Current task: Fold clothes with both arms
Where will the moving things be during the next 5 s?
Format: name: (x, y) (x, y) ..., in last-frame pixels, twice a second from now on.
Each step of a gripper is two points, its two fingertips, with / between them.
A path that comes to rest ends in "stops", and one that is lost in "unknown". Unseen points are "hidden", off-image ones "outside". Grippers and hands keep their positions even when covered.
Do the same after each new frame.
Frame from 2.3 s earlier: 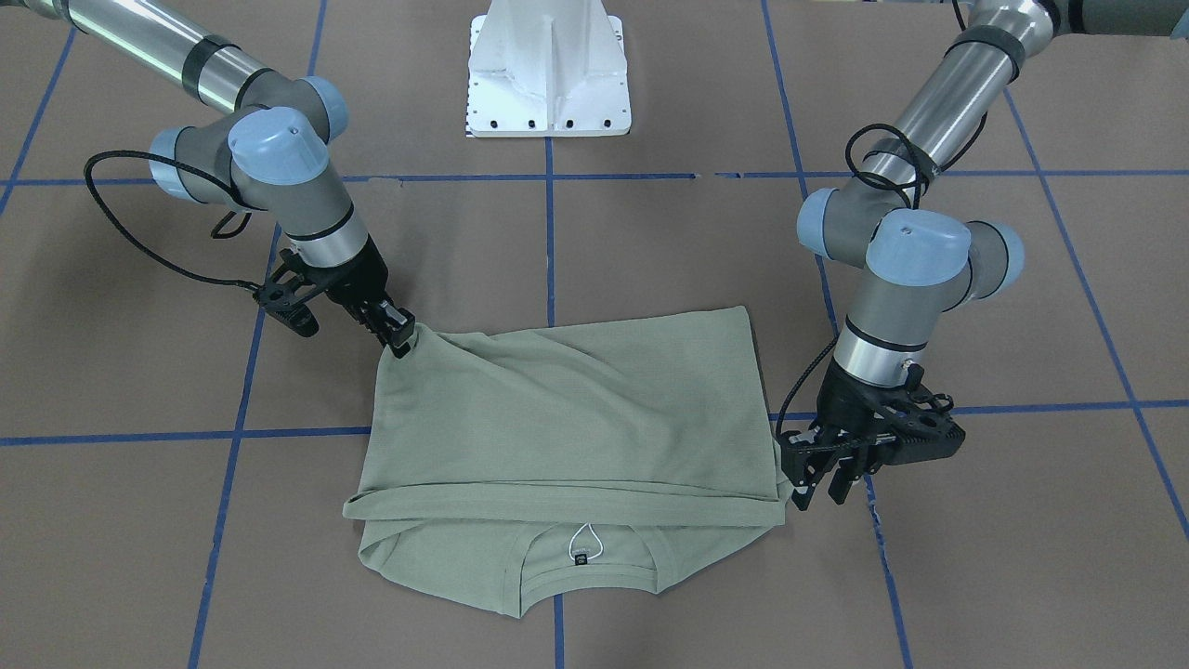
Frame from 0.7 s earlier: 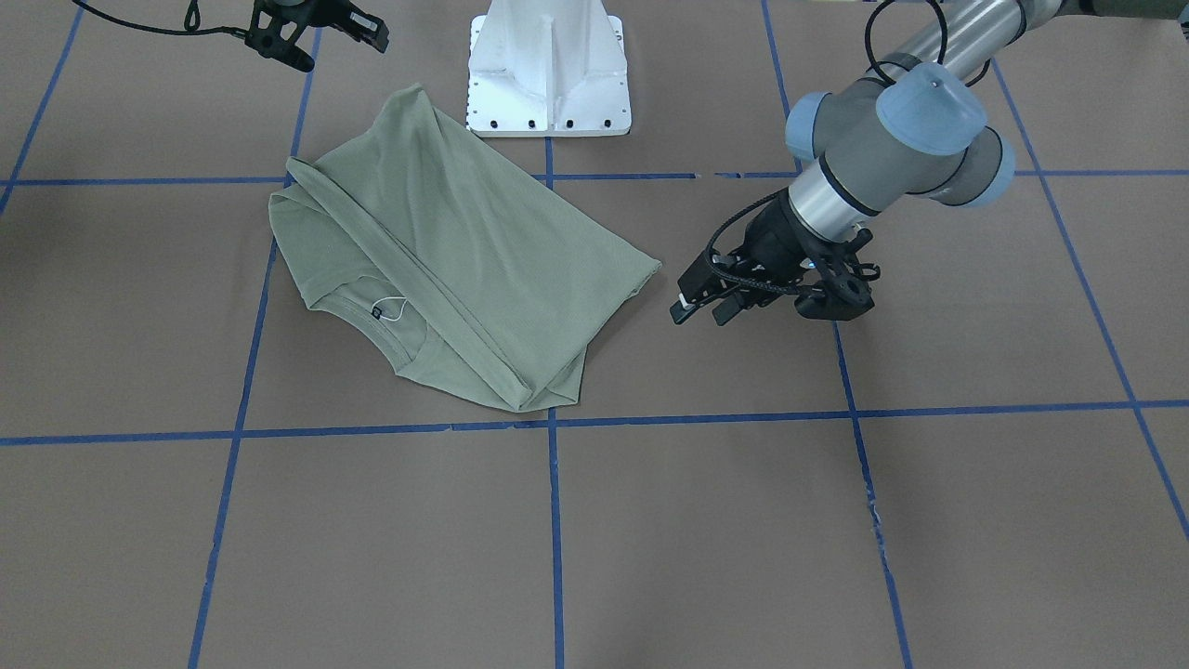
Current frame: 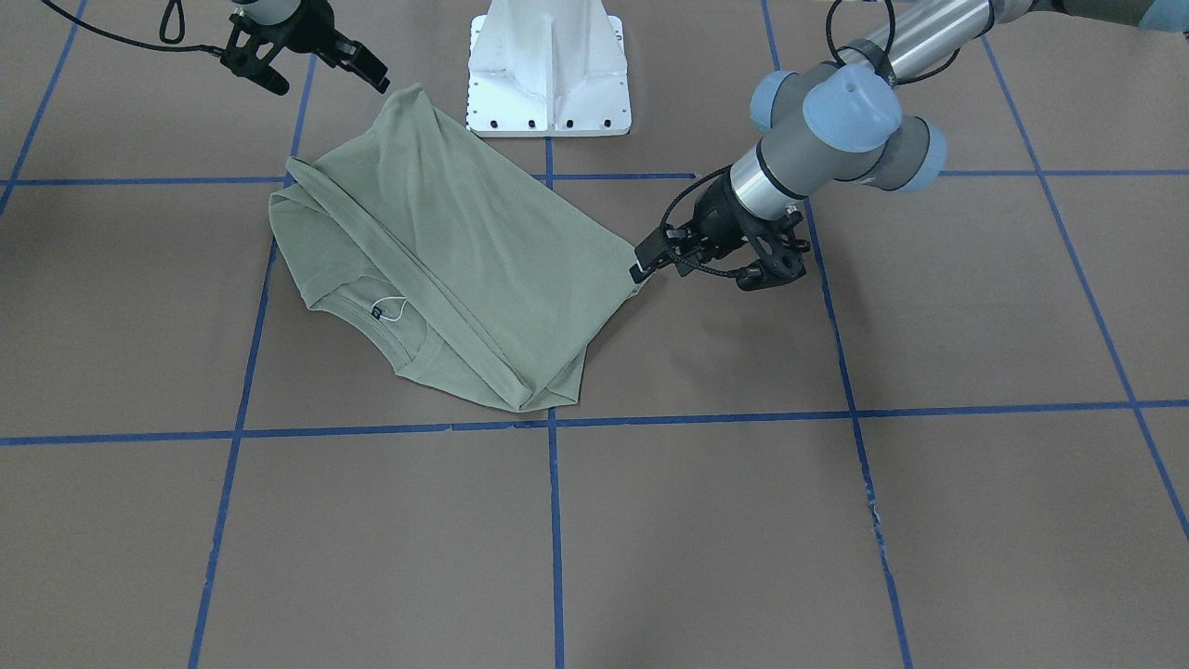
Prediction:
sage green T-shirt: (453, 258) (461, 264) (470, 269) (488, 285) (539, 332) (567, 365) (581, 388) stops
robot's left gripper: (670, 261)/(628, 271) (661, 257)/(621, 268) (651, 268)/(633, 273) (691, 326)/(689, 326) (740, 457)/(738, 457) (728, 549)/(727, 549) (750, 527)/(718, 533) (796, 430)/(760, 430) (822, 397)/(787, 395) stops
robot's right gripper: (374, 118)/(331, 94) (366, 140)/(326, 115) (367, 143)/(327, 117) (369, 143)/(329, 118) (365, 149)/(326, 124) (366, 169)/(329, 144) (388, 196)/(347, 178) (466, 217)/(414, 208) (526, 213)/(464, 214) (551, 211)/(490, 224) (553, 212)/(497, 229)

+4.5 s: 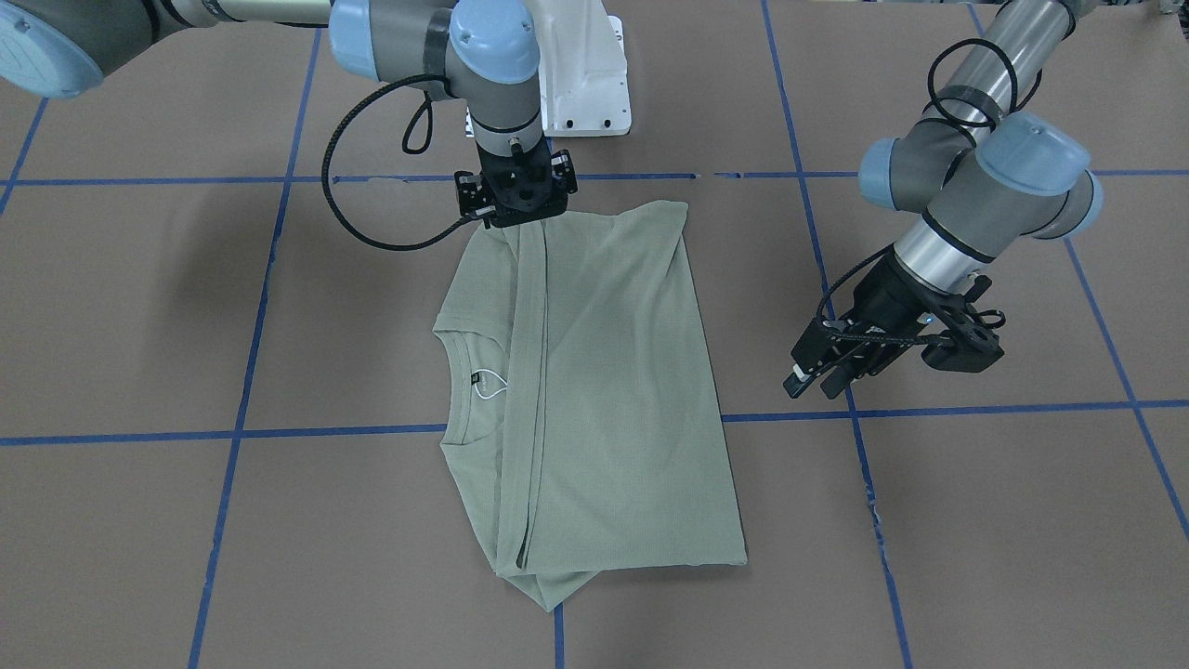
robot's right gripper: (552, 211)/(491, 225) (553, 212)/(497, 229) (552, 209)/(506, 223) (542, 212)/(520, 218) (544, 208)/(517, 217) (522, 213)/(521, 213) (470, 200)/(469, 201) (461, 194)/(445, 197) (477, 214)/(421, 223) (509, 306)/(448, 319) (499, 341)/(437, 355)

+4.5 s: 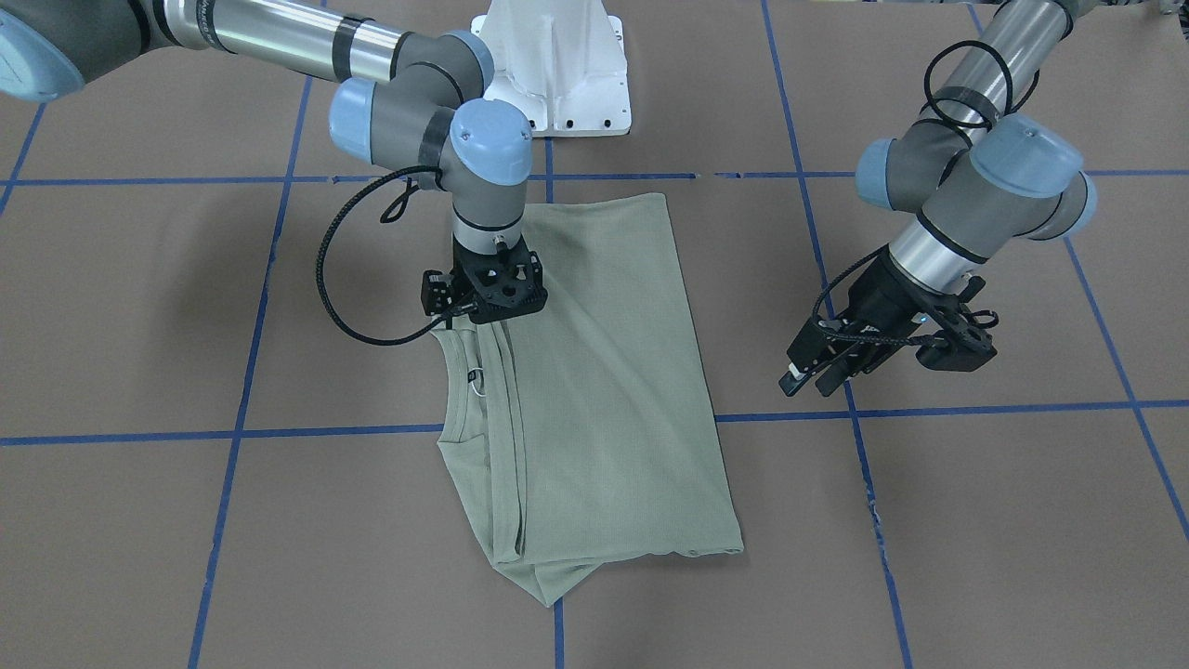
robot's right gripper: (510, 310)/(449, 323) (495, 343)/(433, 357) (408, 380)/(341, 399) (455, 405)/(384, 424) (519, 439)/(448, 455) (520, 449)/(452, 464) (488, 464)/(420, 477) (383, 483)/(305, 502) (437, 425)/(361, 427) (495, 318)/(435, 298) (497, 243)/(450, 218)

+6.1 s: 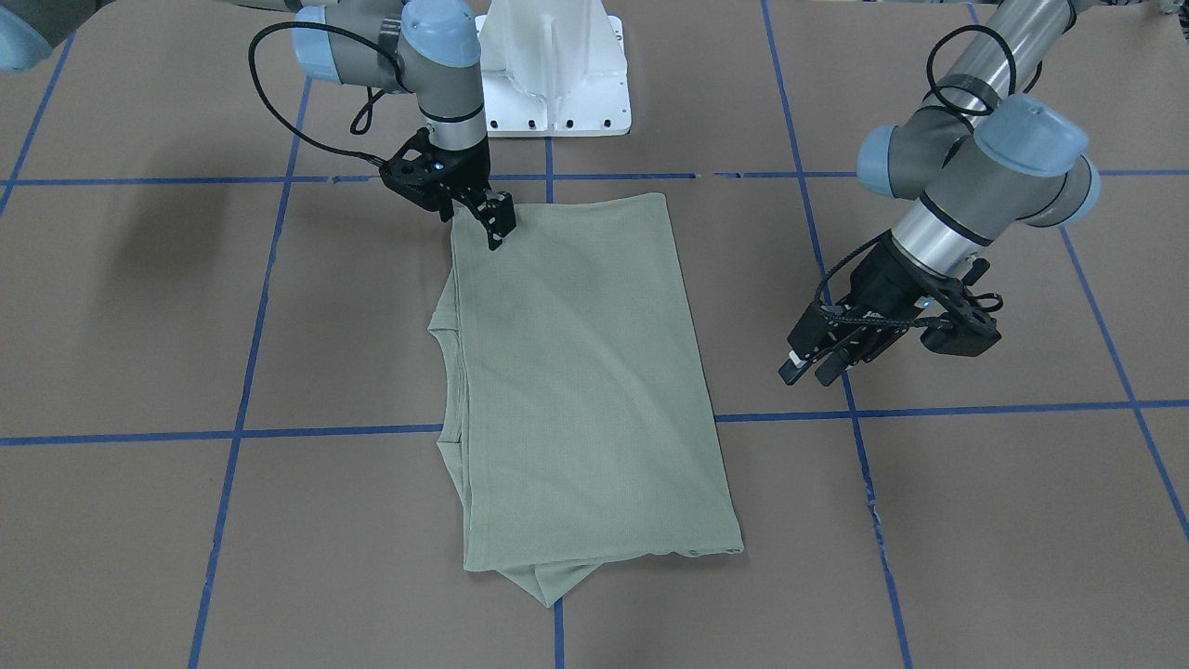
robot's left gripper: (818, 383)/(785, 381) (819, 383)/(785, 382) (818, 383)/(785, 381) (817, 381)/(784, 379) (800, 353)/(770, 352) (740, 258)/(716, 259) (691, 210)/(664, 219) (672, 192)/(643, 203) (663, 188)/(638, 197) stops
robot's right gripper: (494, 248)/(450, 222) (500, 249)/(459, 225) (489, 244)/(473, 235) (487, 239)/(483, 236) (490, 227)/(486, 225) (477, 215)/(473, 213) stops

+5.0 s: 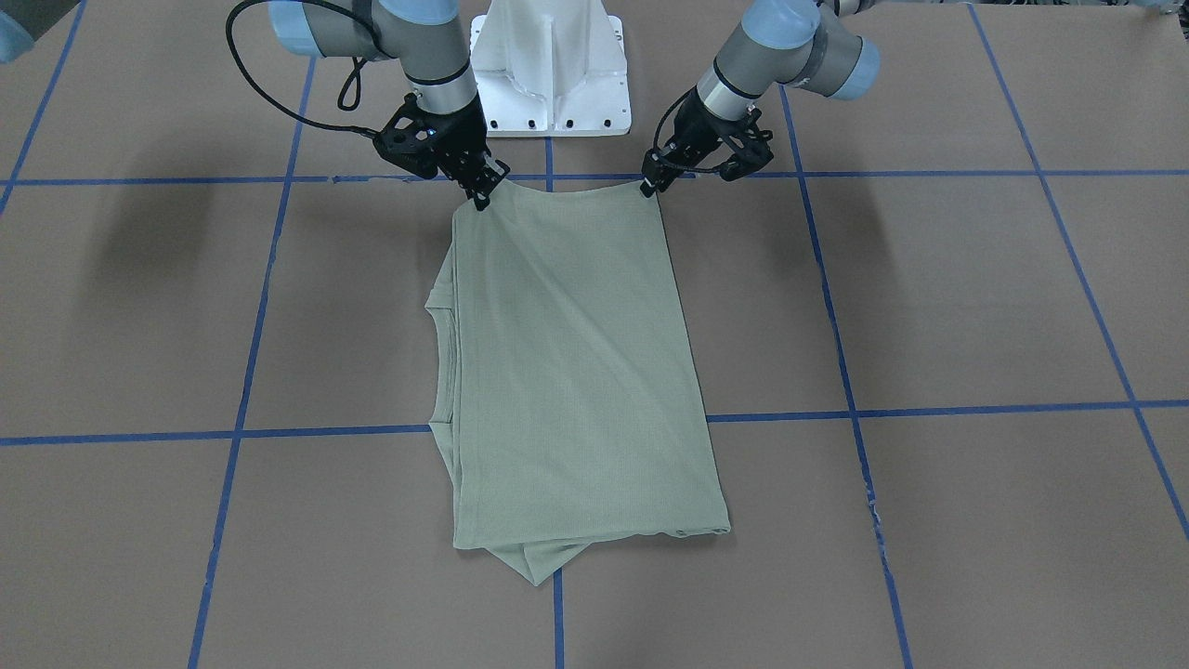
sage green T-shirt: (570, 375) (570, 375) (570, 375) (570, 375) (570, 372) (567, 345) (565, 319) (568, 342) (572, 367) (575, 384) (577, 391)
robot's left gripper: (657, 190)/(641, 196) (653, 189)/(643, 193) (653, 186)/(640, 191) (652, 185)/(639, 190) (641, 181)/(641, 181) (631, 151)/(630, 151) (628, 104)/(627, 104) (656, 133)/(655, 133) (675, 239)/(674, 240) (697, 310)/(696, 310) (710, 364)/(709, 364)
robot's right gripper: (483, 209)/(479, 207) (484, 207)/(480, 205) (485, 204)/(481, 202) (485, 204)/(482, 202) (485, 204)/(481, 202) (485, 199)/(481, 197) (482, 163)/(478, 161) (472, 190)/(468, 188) (475, 280)/(472, 277) (494, 368)/(491, 365) (503, 418)/(500, 414)

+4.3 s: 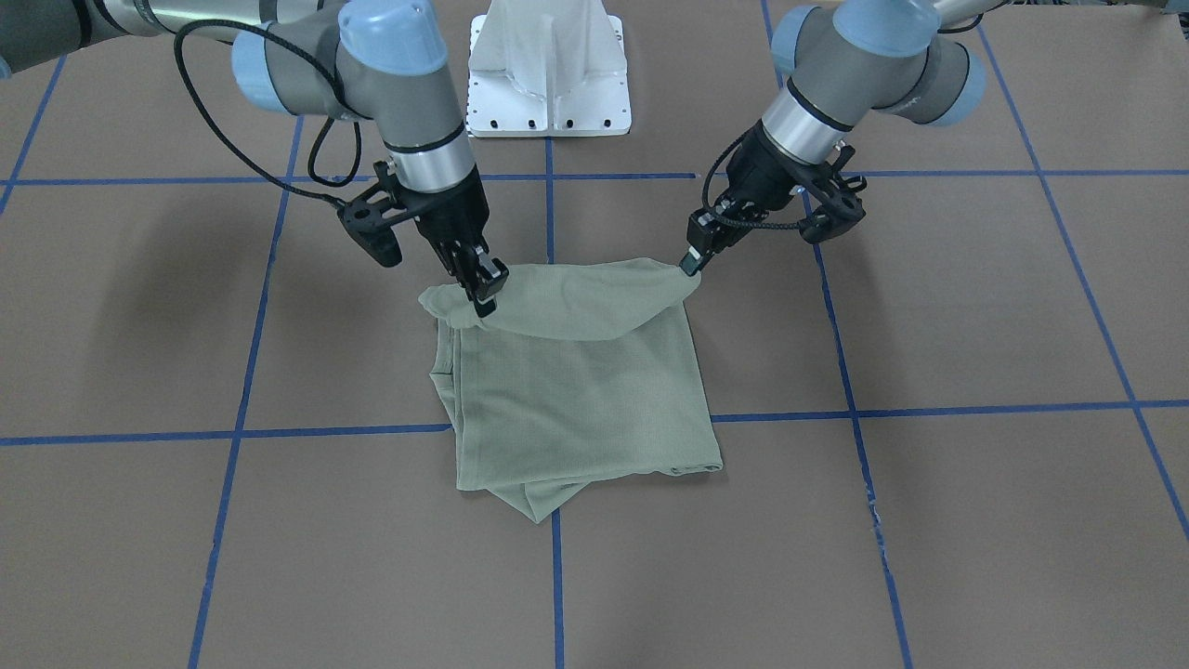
robot's left gripper: (690, 282)/(689, 282) (708, 339)/(707, 339) (708, 382)/(707, 382) (713, 409)/(710, 410) (785, 494)/(766, 503) (844, 501)/(819, 507) (1037, 475)/(1002, 467) outside/(1184, 421) outside outside outside
robot's right gripper: (489, 328)/(485, 325) (501, 400)/(497, 397) (503, 429)/(500, 426) (496, 444)/(491, 438) (450, 532)/(408, 498) (360, 562)/(300, 528) (151, 541)/(74, 527) outside outside outside outside

